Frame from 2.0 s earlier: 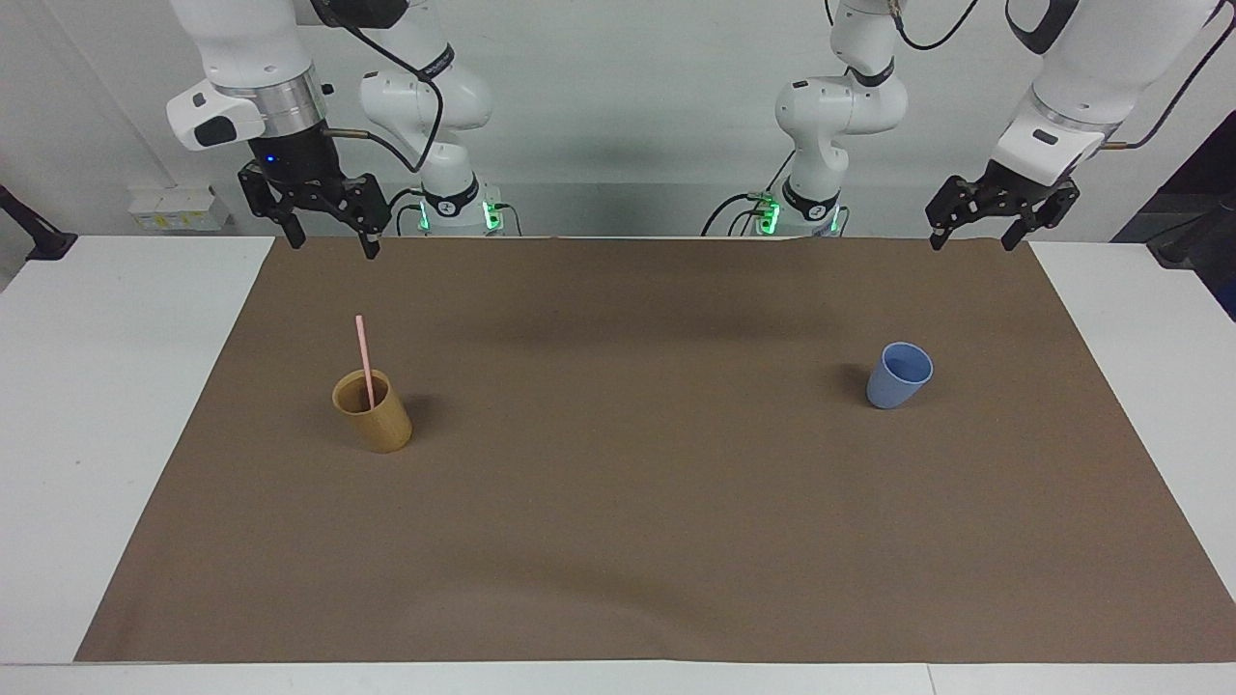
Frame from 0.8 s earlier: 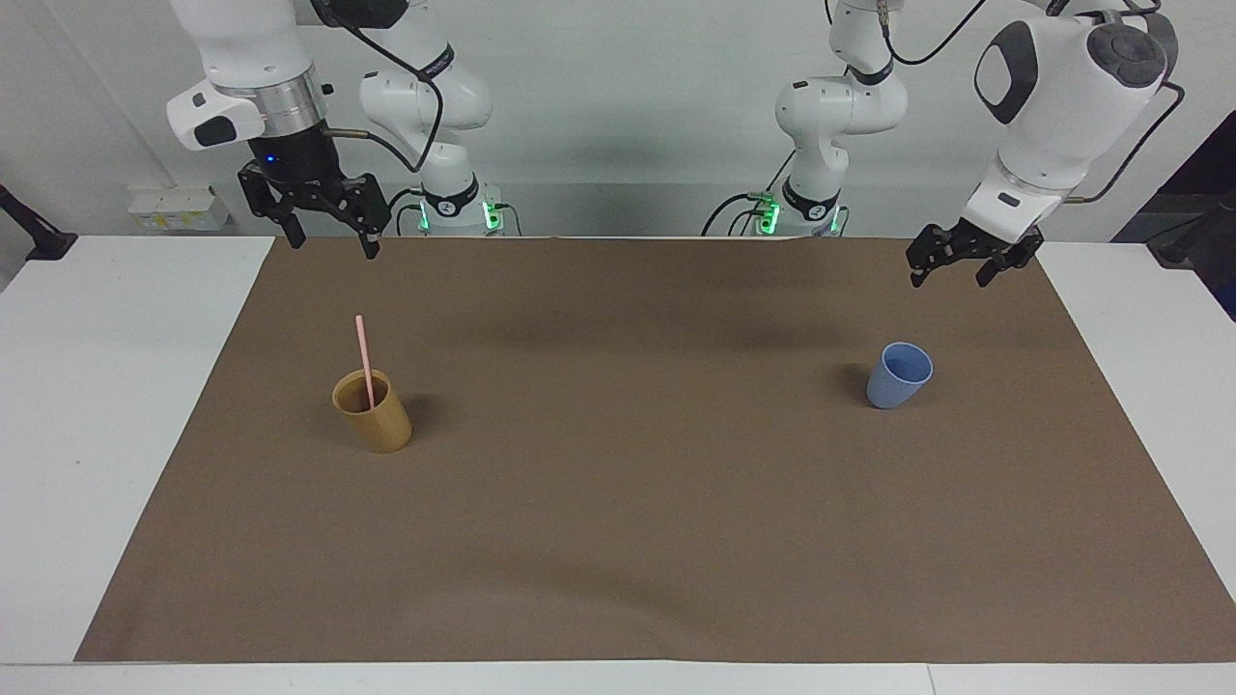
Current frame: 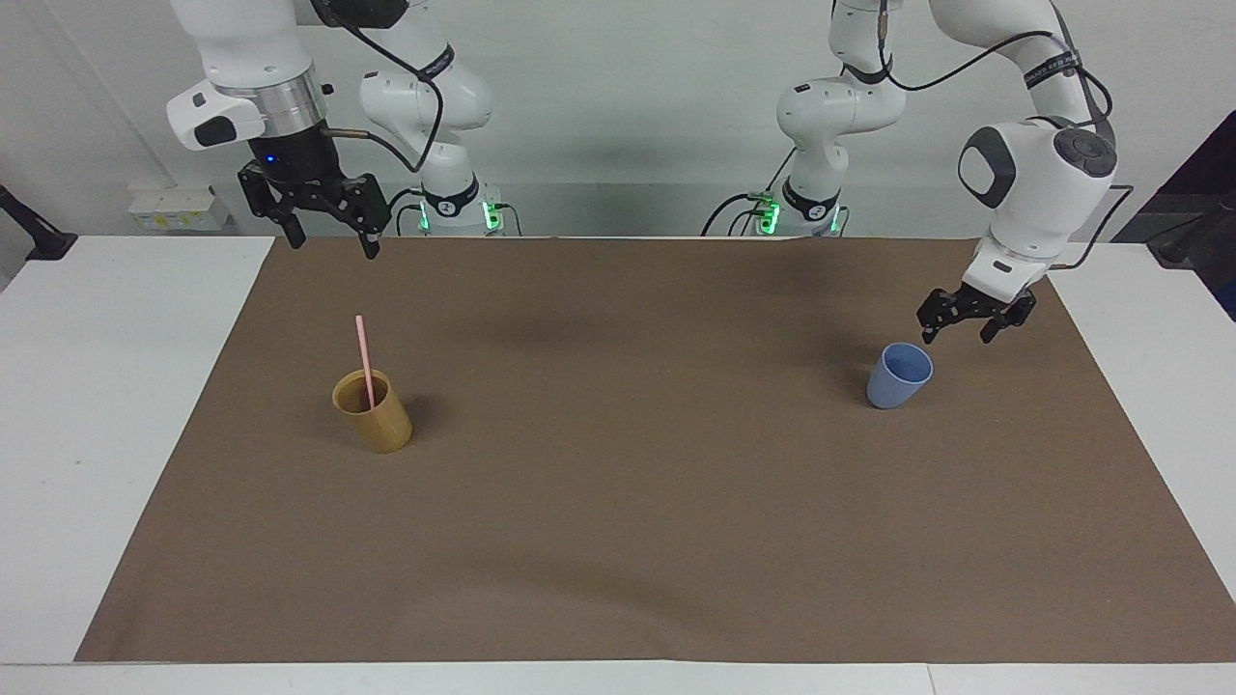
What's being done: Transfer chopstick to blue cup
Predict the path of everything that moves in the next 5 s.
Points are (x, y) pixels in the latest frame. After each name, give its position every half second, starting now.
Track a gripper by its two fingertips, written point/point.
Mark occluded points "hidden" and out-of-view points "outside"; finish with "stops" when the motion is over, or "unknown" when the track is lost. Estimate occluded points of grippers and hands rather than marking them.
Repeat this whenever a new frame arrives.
blue cup: (898, 375) (898, 375) (898, 375) (897, 375) (876, 376) (743, 374) (696, 392) stops
robot's left gripper: (930, 340)/(984, 339) (920, 357)/(973, 356) (919, 366)/(952, 365) (917, 369)/(931, 368) (903, 370)/(906, 370) (753, 369)/(756, 369) (717, 388)/(720, 387) (723, 385)/(725, 384) (718, 383)/(732, 382) (708, 372)/(761, 366) (839, 318)/(902, 317)

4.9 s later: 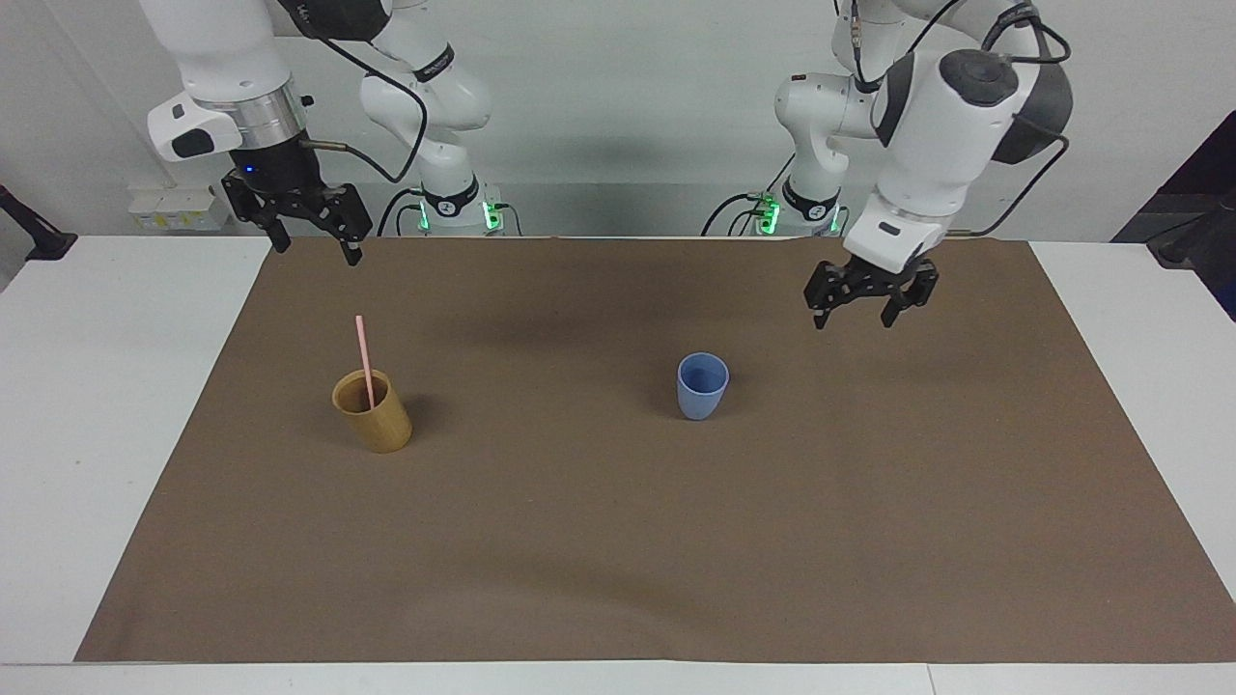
pink chopstick: (369, 378) (369, 378) (369, 378) (369, 378) (365, 378) (358, 372) (359, 343) (383, 306) (477, 290) (558, 293) (672, 313)
robot's left gripper: (819, 327)/(880, 324) (925, 286)/(992, 288) (937, 264)/(1004, 266) (955, 256)/(1021, 256) (962, 251)/(1028, 251) (942, 249)/(1009, 251) (915, 245)/(983, 249) (919, 243)/(987, 247) (930, 244)/(998, 247) stops
robot's right gripper: (287, 249)/(353, 261) (293, 283)/(354, 296) (320, 312)/(377, 325) (335, 319)/(382, 329) (354, 329)/(359, 330) (350, 328)/(355, 329) (349, 287)/(355, 288) (367, 242)/(373, 242) (465, 221)/(470, 222) (555, 221)/(559, 223) (675, 252)/(679, 254)

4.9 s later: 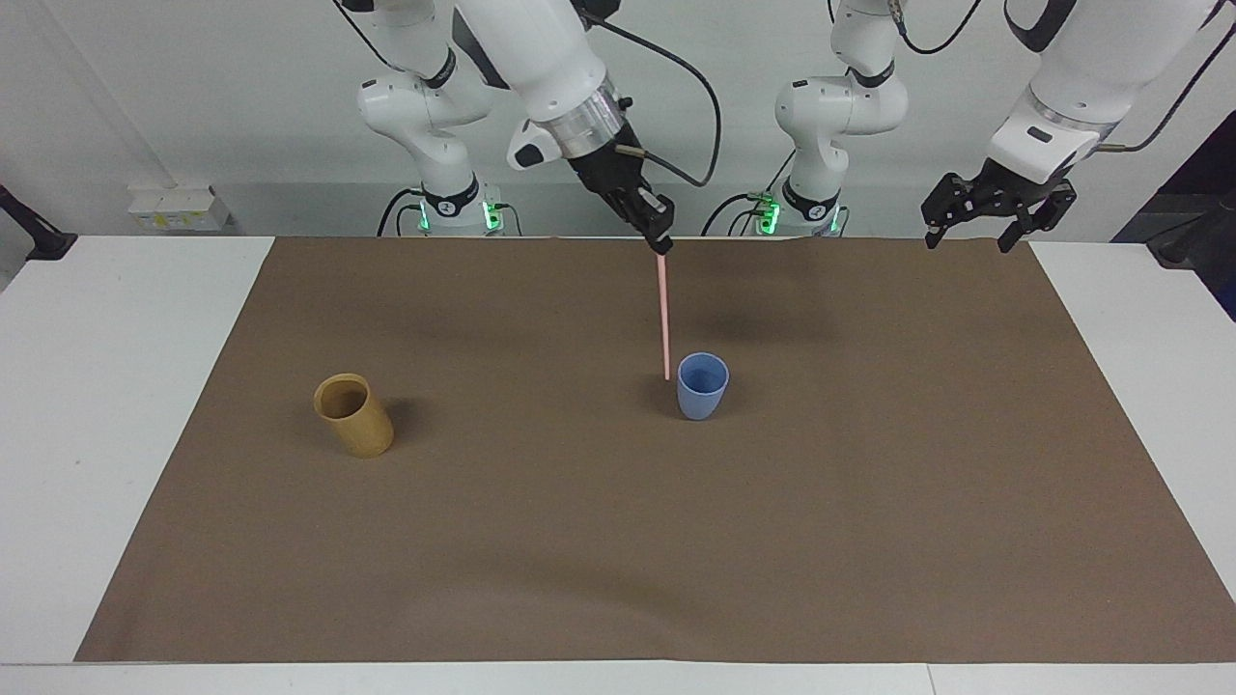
pink chopstick: (664, 313) (712, 313) (701, 329) (699, 350) stops
robot's right gripper: (658, 247)/(661, 249) (712, 254)/(716, 256) (704, 272)/(707, 275) (700, 294)/(704, 297) (700, 297)/(707, 302) (686, 288)/(715, 310) (655, 285)/(696, 308) (520, 265)/(575, 280) (438, 257)/(502, 267) (354, 266)/(422, 273) (327, 253)/(396, 259)

